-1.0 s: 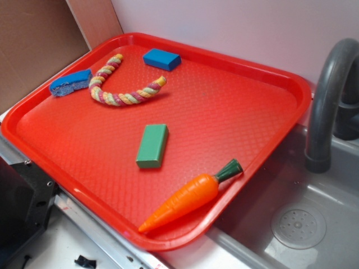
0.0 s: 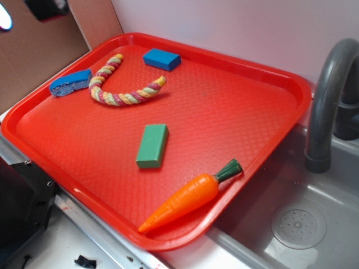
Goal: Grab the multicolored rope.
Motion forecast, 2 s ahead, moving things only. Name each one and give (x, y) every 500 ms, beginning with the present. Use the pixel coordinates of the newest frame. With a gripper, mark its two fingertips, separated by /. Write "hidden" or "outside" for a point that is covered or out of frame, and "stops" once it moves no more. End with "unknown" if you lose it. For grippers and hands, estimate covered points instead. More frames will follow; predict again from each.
robot's right gripper: (3, 26)/(47, 14) (48, 69)/(89, 49) (75, 110)/(104, 86) (88, 112)/(112, 95) (94, 103)/(110, 95)

